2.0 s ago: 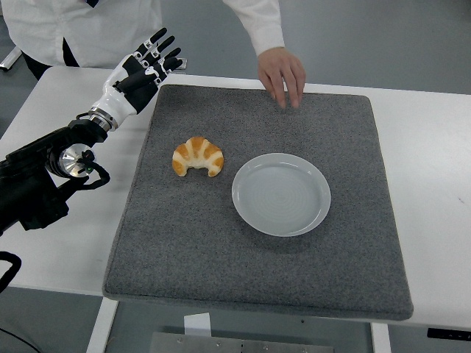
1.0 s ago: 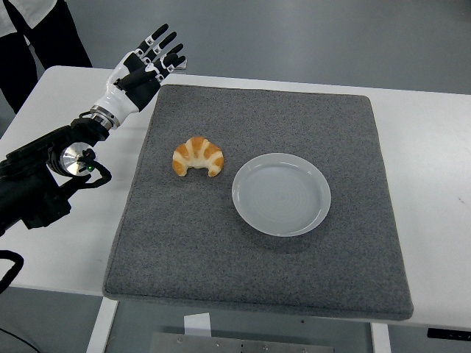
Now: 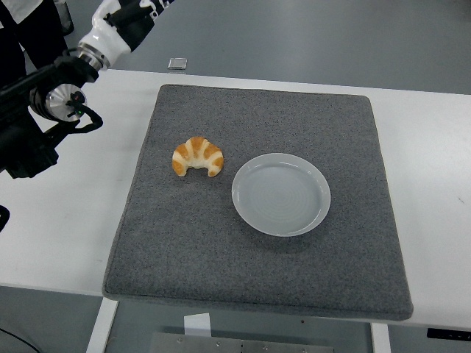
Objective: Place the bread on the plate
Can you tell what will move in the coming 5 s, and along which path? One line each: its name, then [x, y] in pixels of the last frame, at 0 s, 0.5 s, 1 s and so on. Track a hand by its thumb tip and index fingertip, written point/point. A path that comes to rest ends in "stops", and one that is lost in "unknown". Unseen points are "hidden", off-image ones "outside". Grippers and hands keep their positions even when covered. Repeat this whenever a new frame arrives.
croissant: [198, 155] [198, 155] [198, 155] [198, 155] [198, 155] [198, 155] [198, 155] [198, 155] [199, 153] [201, 145] [185, 132]
black and white robot hand: [179, 0]/[162, 0] outside [185, 79]/[195, 33] [174, 144]/[202, 91] [193, 167]/[218, 118] [199, 173]/[219, 124] [207, 174]/[226, 128] [201, 170]/[218, 135] [202, 165]/[215, 142] [204, 153]/[217, 134] [188, 140]/[201, 121]

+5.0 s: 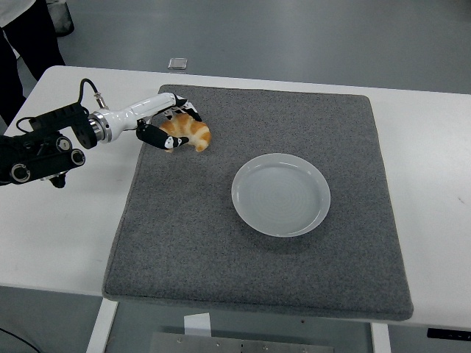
croissant: [185, 132] [116, 77] [179, 9] [272, 40] [316, 115] [305, 170] [297, 183] [291, 186] [286, 185] stops
black and white robot hand: [188, 140]/[201, 121] [120, 85]/[132, 64] [182, 17]/[198, 0] [273, 48]/[294, 31] [316, 126]/[342, 106] [306, 179]/[327, 162] [299, 192]/[318, 175] [293, 195]/[310, 178] [287, 197]/[307, 170] [283, 202]/[308, 154] [287, 147]/[305, 99]

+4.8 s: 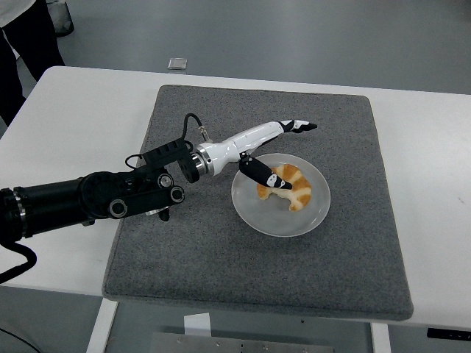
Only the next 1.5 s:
black and white robot hand: [291, 187]/[316, 126] [281, 84]/[286, 54] [256, 0]/[237, 0] [213, 0]/[190, 0]

